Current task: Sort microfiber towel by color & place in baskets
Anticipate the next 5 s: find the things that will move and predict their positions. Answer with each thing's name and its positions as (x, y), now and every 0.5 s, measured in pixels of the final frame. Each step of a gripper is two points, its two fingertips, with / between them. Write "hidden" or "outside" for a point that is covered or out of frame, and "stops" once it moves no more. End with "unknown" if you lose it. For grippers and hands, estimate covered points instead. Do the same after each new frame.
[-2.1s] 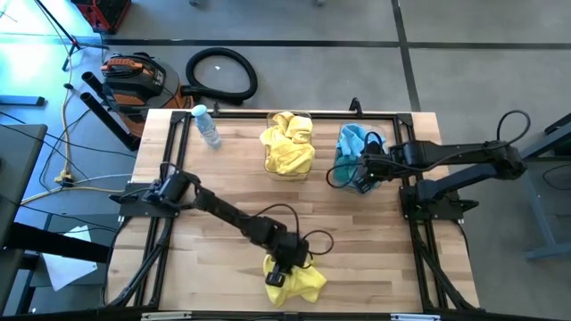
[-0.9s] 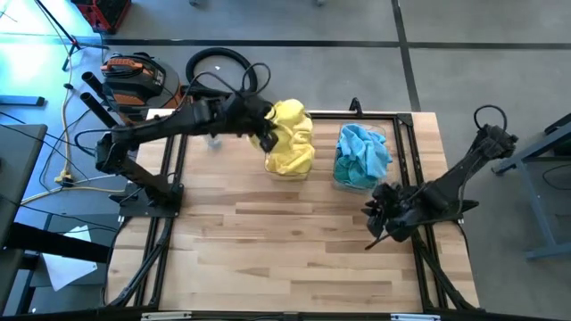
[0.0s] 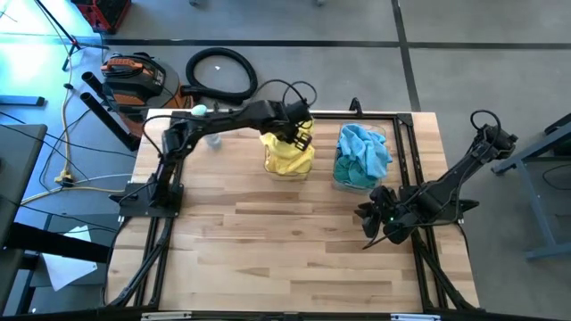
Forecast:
robot's left gripper: (290, 135)/(290, 135) (294, 145)/(295, 147) (293, 143)/(297, 147) (294, 128)/(298, 132) (295, 155)/(297, 158) (265, 181)/(265, 181) (242, 187)/(242, 187) (232, 187)/(232, 187) (227, 184)/(227, 184) stops

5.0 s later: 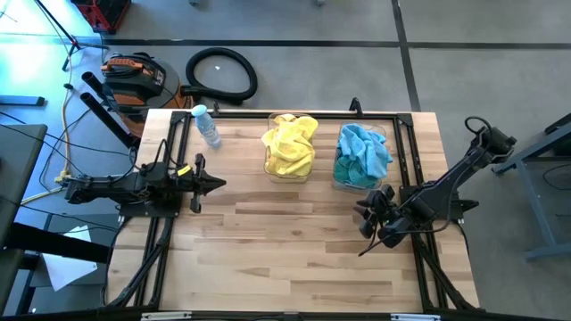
robot's right gripper: (353, 208)/(356, 204) (347, 213)/(347, 213) (334, 209)/(334, 209) (341, 199)/(341, 199) (351, 195)/(351, 195) (355, 192)/(355, 192) (358, 184)/(358, 184) stops

